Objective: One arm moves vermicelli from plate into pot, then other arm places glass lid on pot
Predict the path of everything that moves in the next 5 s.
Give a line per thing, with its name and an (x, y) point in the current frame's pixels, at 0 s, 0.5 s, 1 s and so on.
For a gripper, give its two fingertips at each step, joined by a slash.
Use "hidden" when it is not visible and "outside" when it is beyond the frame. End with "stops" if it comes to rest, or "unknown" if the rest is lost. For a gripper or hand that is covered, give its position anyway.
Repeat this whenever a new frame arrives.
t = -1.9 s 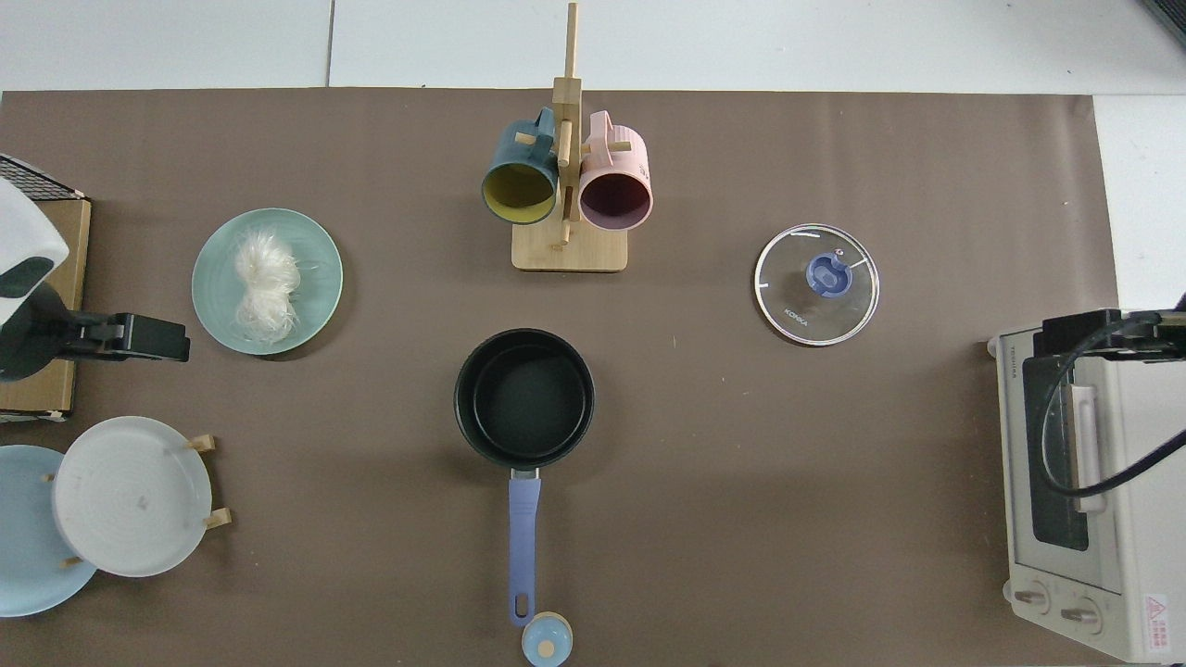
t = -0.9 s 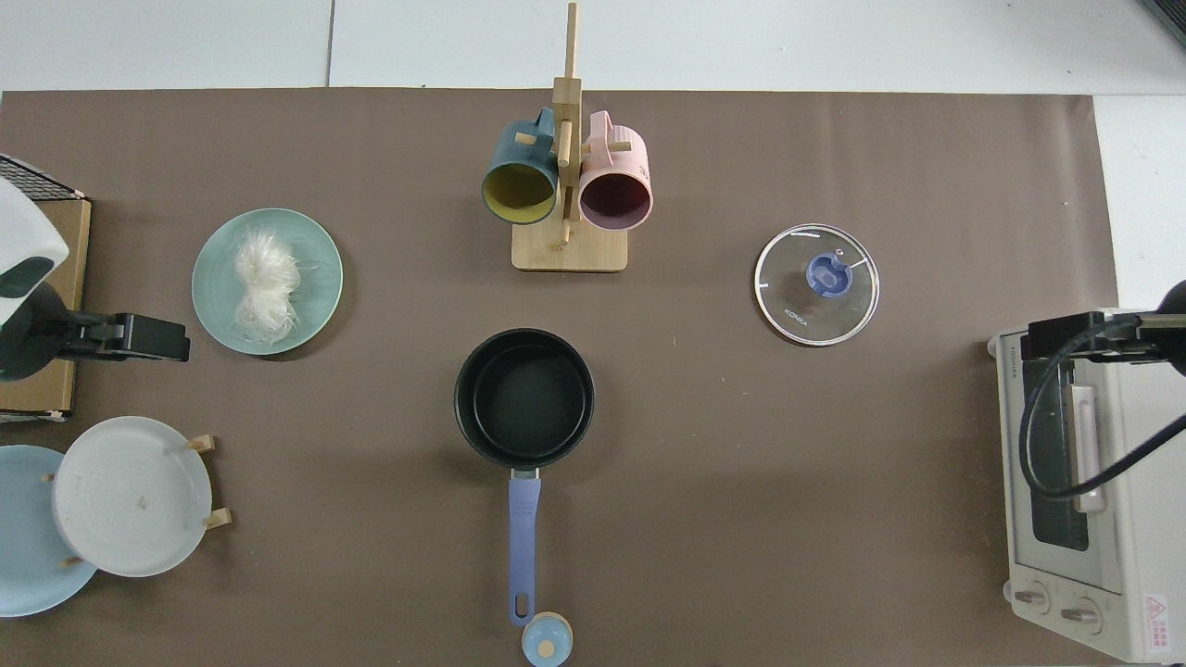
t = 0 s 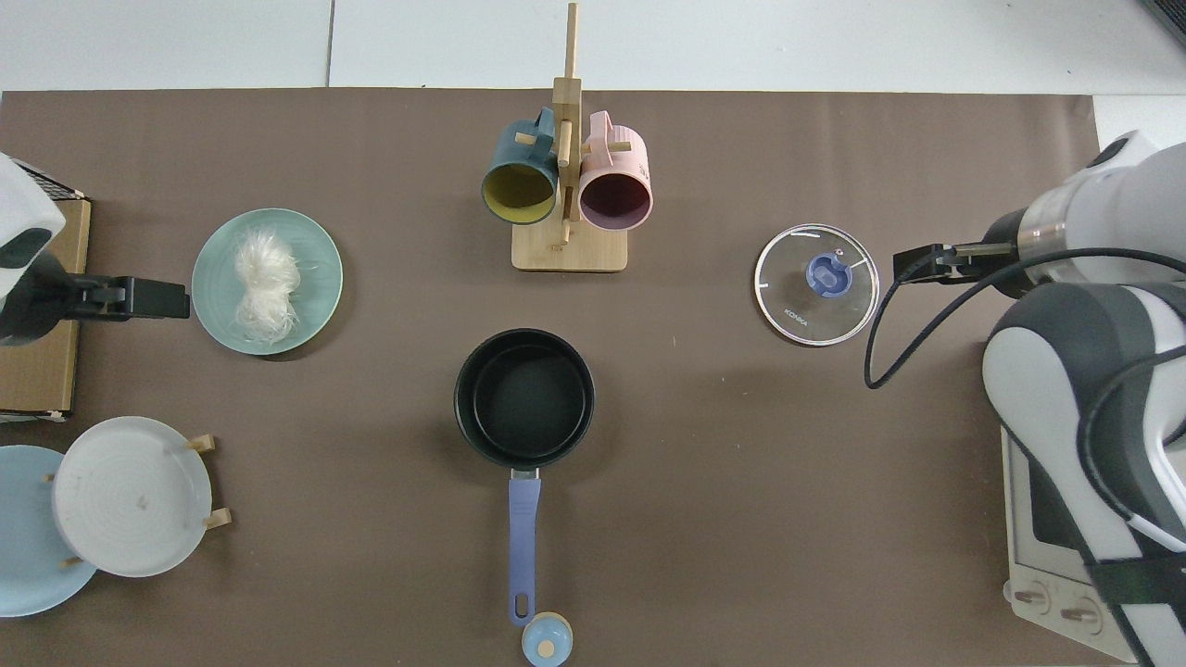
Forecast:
white vermicelli bundle: (267, 285) (267, 285) (267, 285) (266, 285) (249, 274) (357, 332) (466, 380) (510, 398) (527, 407) (533, 398) (532, 395)
glass lid with blue knob: (815, 283) (815, 283) (815, 283) (815, 283) (815, 283) (815, 281) (820, 266) (836, 276) (858, 324) (869, 397) (847, 431)
robot's left gripper: (206, 260)/(115, 261) (262, 242)/(187, 249) (294, 258)/(227, 268) (301, 270)/(239, 281) (266, 244)/(233, 248) (377, 302)/(338, 307) (501, 356)/(466, 360) (535, 364)/(503, 367) (548, 380)/(519, 383) (550, 363)/(490, 372) (417, 301)/(333, 311)
robot's right gripper: (944, 263)/(866, 266) (887, 254)/(818, 258) (861, 269)/(797, 272) (851, 282)/(789, 286) (851, 281)/(789, 286) (846, 280)/(793, 284) (831, 265)/(802, 267) (854, 268)/(822, 271) (873, 321)/(840, 324) (885, 401)/(850, 405) (812, 451)/(776, 452)

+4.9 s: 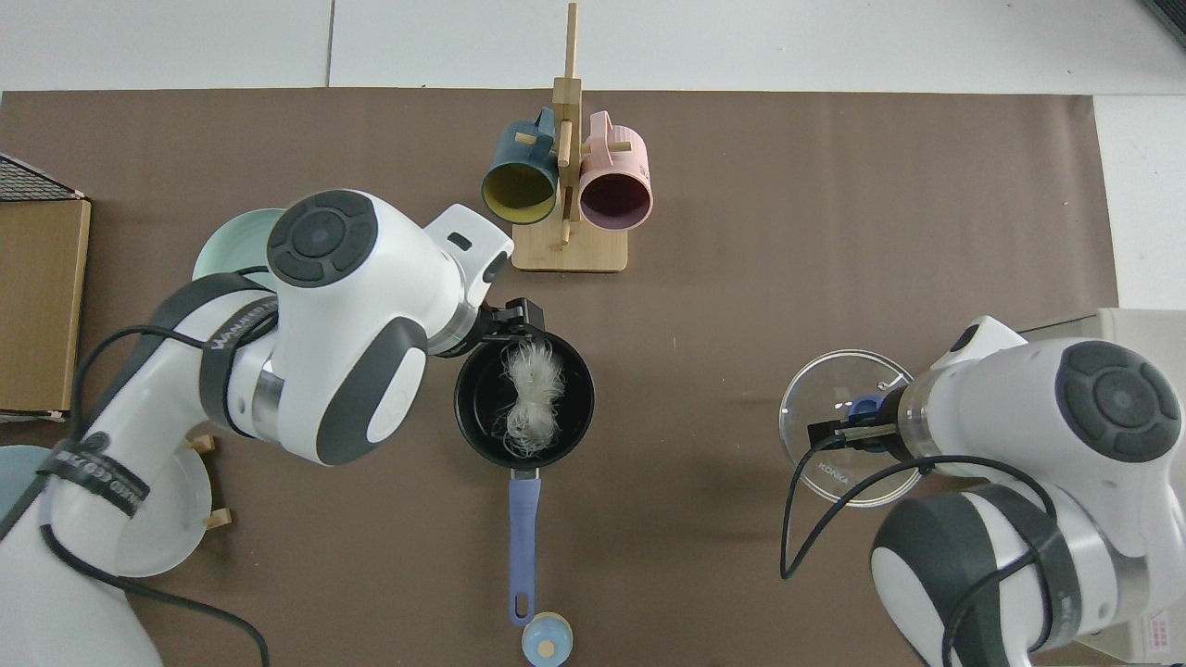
glass lid with blue knob: (858, 428) (747, 458) (580, 430) (550, 411) (526, 397) hidden hidden hidden hidden hidden (524, 398)
robot's left gripper: (434, 304)/(351, 315) (219, 330)/(123, 330) stops
robot's right gripper: (824, 447)/(788, 449) (703, 453)/(666, 448) (598, 433)/(564, 424) (544, 397)/(511, 388) (539, 385)/(507, 375) (531, 393)/(500, 383) (533, 396)/(501, 386) (533, 397)/(502, 387) (535, 398)/(503, 388) (539, 404)/(508, 394) (543, 406)/(505, 393)

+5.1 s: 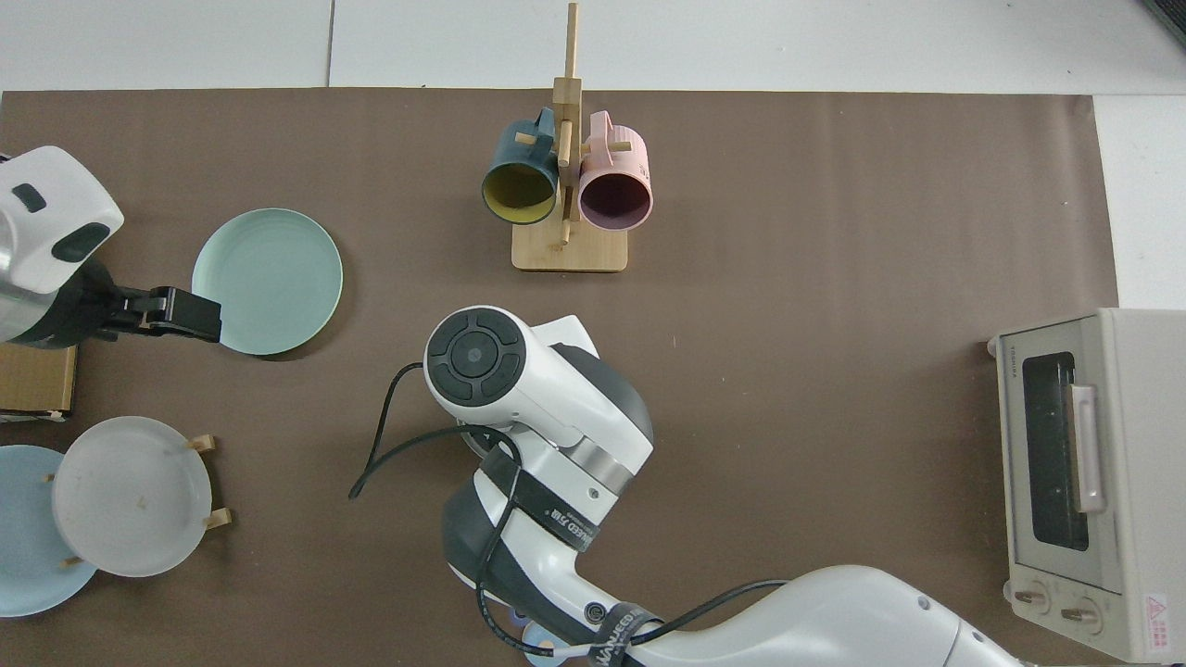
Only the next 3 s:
robot's right gripper: (548, 407)/(502, 392) (558, 407)/(487, 383) (608, 374)/(523, 359) (843, 279)/(751, 274) (1051, 243)/(952, 237) (1167, 305)/(1065, 297) (1183, 356)/(1084, 346)

